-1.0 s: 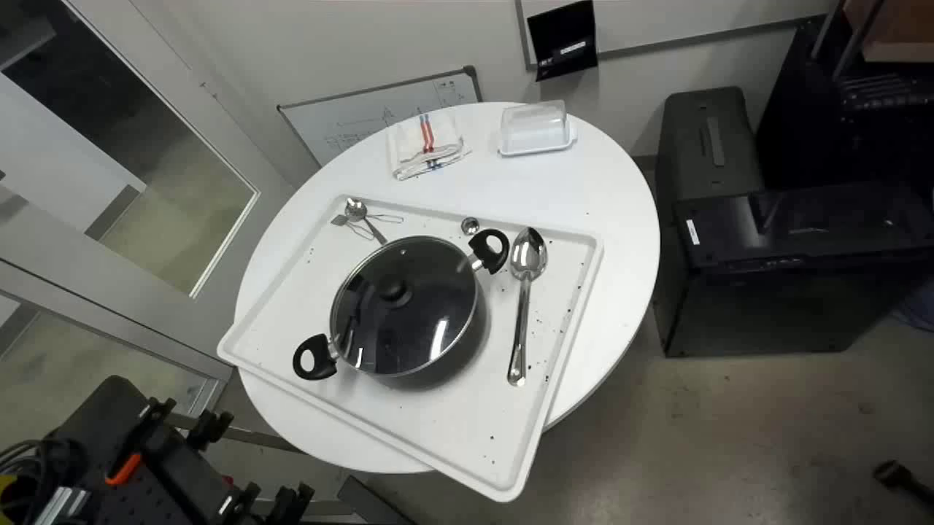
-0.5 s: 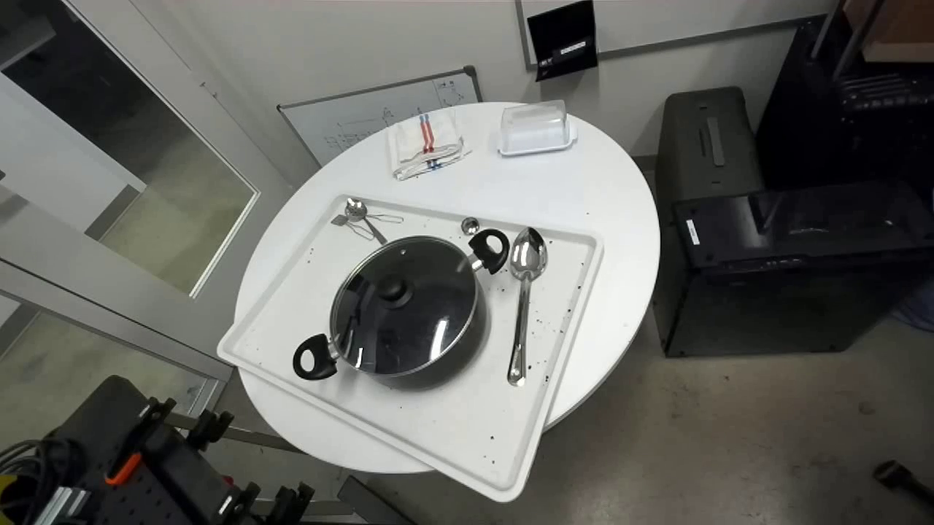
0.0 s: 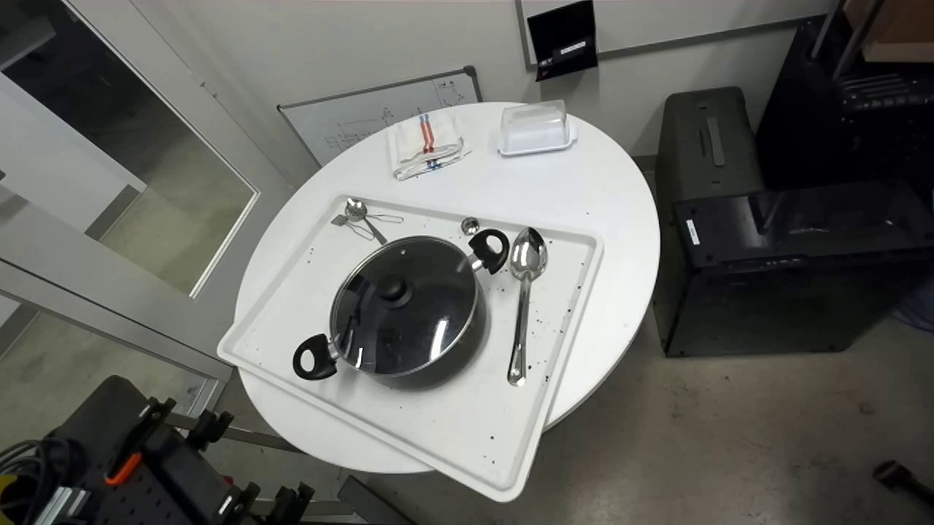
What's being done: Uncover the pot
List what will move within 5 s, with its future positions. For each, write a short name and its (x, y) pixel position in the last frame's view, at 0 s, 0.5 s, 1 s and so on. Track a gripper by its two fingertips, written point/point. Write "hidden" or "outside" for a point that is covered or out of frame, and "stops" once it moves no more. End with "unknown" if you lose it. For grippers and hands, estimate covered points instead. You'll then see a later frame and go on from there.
gripper: outside (29, 144)/(30, 127) (167, 196)/(159, 170) (266, 250)/(250, 218) (328, 286)/(309, 252) (376, 307)/(357, 270) (396, 314)/(376, 278) (399, 308)/(380, 274) (402, 307)/(383, 274) (401, 299)/(390, 280) (402, 297)/(391, 279)

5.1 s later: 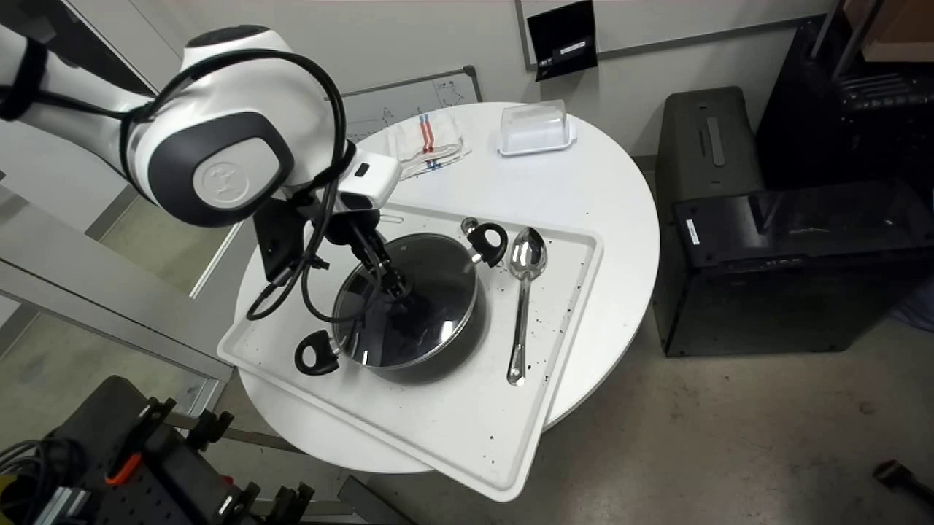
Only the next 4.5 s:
glass lid with black knob: (406, 299) (387, 287) (347, 269) (313, 263) (283, 261) (295, 279) (314, 294) (323, 299) stops
gripper: (401, 296)/(391, 278) (384, 282)/(372, 264) (347, 262)/(334, 248) (300, 247)/(285, 239) (278, 247)/(262, 244) (295, 268)/(279, 264) (317, 287)/(302, 282) (323, 292)/(308, 287) (327, 294)/(310, 289) (322, 296)/(292, 289)

